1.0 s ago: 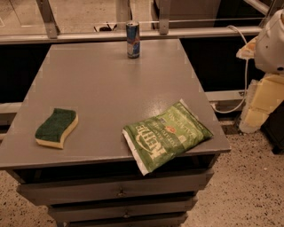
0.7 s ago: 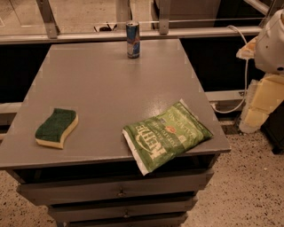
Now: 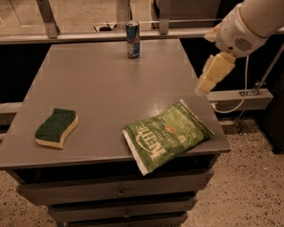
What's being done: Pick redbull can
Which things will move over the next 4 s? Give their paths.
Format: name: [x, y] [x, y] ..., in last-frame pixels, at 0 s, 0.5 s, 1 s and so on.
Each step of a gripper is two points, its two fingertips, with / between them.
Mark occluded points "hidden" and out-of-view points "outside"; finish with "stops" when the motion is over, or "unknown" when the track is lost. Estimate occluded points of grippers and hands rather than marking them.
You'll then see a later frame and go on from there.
Red Bull can: [133, 39] [133, 39] [133, 39] [133, 39] [133, 39] [133, 39] [133, 39] [133, 38] [132, 34]
robot gripper: [198, 94]/[198, 86] [183, 87]/[184, 79] [164, 76]/[168, 67] [145, 66]/[150, 56] [127, 60]/[134, 49] [121, 53]/[129, 42] [121, 45]/[127, 37] [123, 38]/[126, 34] [122, 34]/[126, 30]

